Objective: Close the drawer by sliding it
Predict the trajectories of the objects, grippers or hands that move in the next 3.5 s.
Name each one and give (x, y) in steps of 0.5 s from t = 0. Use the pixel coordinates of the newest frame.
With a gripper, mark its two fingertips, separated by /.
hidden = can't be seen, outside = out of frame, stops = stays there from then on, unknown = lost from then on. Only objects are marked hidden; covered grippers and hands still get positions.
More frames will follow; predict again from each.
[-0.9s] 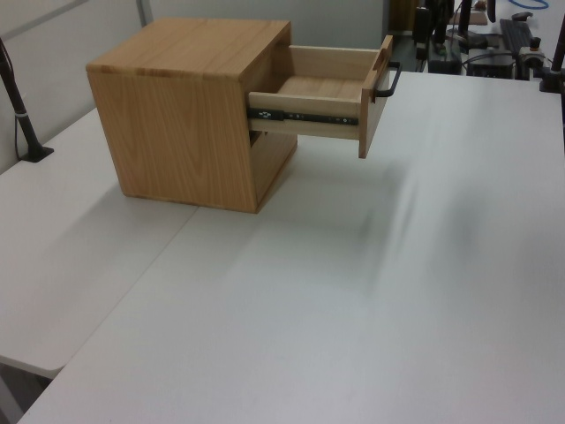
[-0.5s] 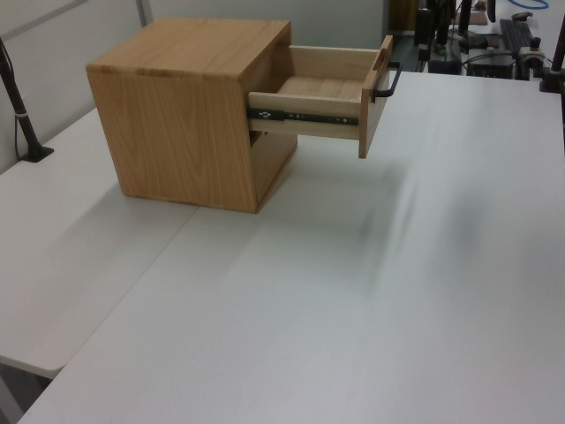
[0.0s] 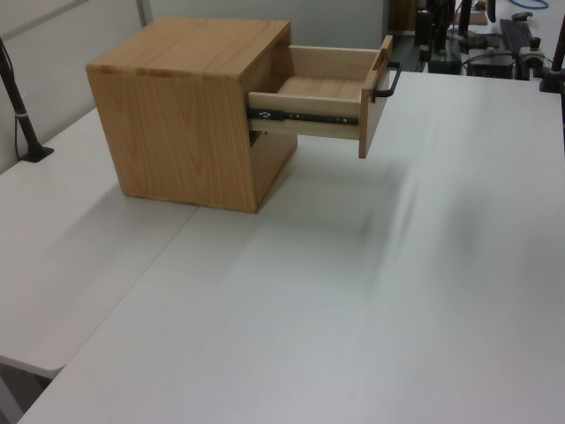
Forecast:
wooden drawer with black handle: (325, 95) (325, 95) (325, 95) (285, 92) (242, 87) (221, 85) stops
gripper: (440, 47)/(426, 61) (427, 70)/(423, 74) (406, 95)/(405, 96) (359, 92)/(358, 93) (316, 86)/(315, 86) (288, 82)/(288, 83) (287, 80)/(286, 80) (360, 73)/(356, 75)

